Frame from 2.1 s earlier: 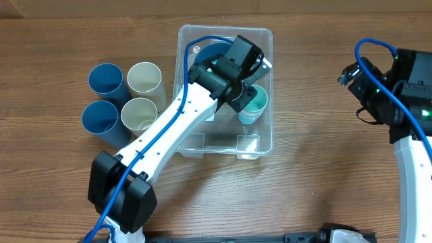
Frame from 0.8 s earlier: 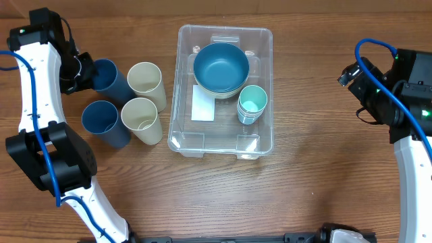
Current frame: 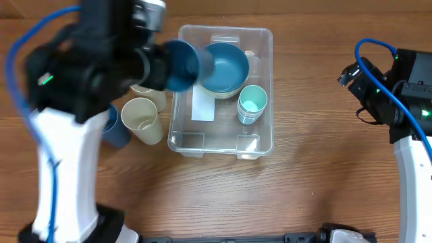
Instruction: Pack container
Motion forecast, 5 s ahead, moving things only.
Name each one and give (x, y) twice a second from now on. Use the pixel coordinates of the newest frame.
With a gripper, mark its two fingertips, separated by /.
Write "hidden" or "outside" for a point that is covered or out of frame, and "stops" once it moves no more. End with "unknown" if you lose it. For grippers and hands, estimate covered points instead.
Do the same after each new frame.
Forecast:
dark blue cup: (188, 65) (205, 86) (218, 103) stops
cream cup: (147, 85) (147, 85) (147, 85) (147, 85) (147, 85) (148, 85) (147, 75) (159, 55) (174, 66) (178, 119) (199, 124)
robot's left gripper: (161, 61)/(162, 61) (205, 87)/(205, 87) (200, 86)/(217, 92) (101, 56)/(135, 55) (115, 83)/(132, 78) (127, 78)/(137, 76) (135, 78)/(135, 78) (116, 40)/(116, 40) (165, 54)/(165, 54) (153, 117)/(153, 117) (179, 118)/(179, 118)

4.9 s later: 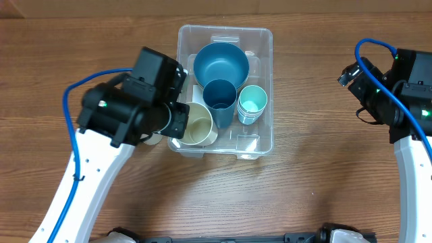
dark blue cup: hidden (105, 124) (105, 124) (105, 124) (105, 124) (106, 121) (106, 119) (113, 82) (168, 71) (194, 90) (193, 93)
robot's left gripper: (176, 118)/(176, 118) (184, 119)/(185, 119) (182, 123)/(192, 125) (174, 112)/(187, 114) (102, 115)/(128, 109) (73, 124)/(90, 113) (88, 122)/(88, 122) (65, 82)/(65, 81) (157, 70)/(157, 70) (178, 88)/(178, 88) (179, 89)/(180, 89)

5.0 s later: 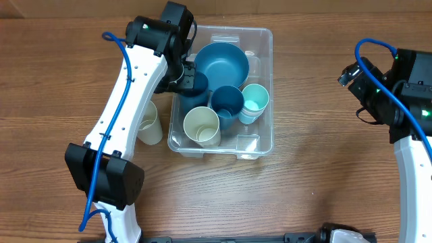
cream cup: (142, 120) (142, 120) (142, 120) (142, 120) (136, 95) (187, 109) (230, 119) (242, 114) (243, 124) stops
robot's left gripper: (179, 89)/(180, 89) (171, 88)/(182, 88) (93, 98)/(113, 91) (119, 123)/(135, 118) (118, 102)/(118, 102) (153, 100)/(153, 100) (216, 112)/(216, 112) (226, 108)/(226, 108) (223, 110)/(228, 112) (155, 82)/(190, 86) (20, 105)/(67, 80)

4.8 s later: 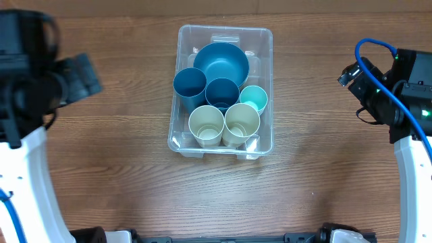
robot's left gripper: (37, 97)/(85, 76) (20, 105)/(67, 80) (20, 105)/(67, 80) (22, 105)/(68, 80) (22, 105)/(68, 80) (21, 105)/(68, 80) (21, 105)/(68, 80) (17, 53)/(68, 35) (91, 119)/(132, 119) (114, 139)/(150, 142) (122, 143)/(156, 147)
robot's right gripper: (346, 71)/(372, 97) (346, 71)/(372, 97) (348, 78)/(375, 105) (346, 128)/(380, 144) (325, 147)/(356, 160) (317, 156)/(346, 169) stops

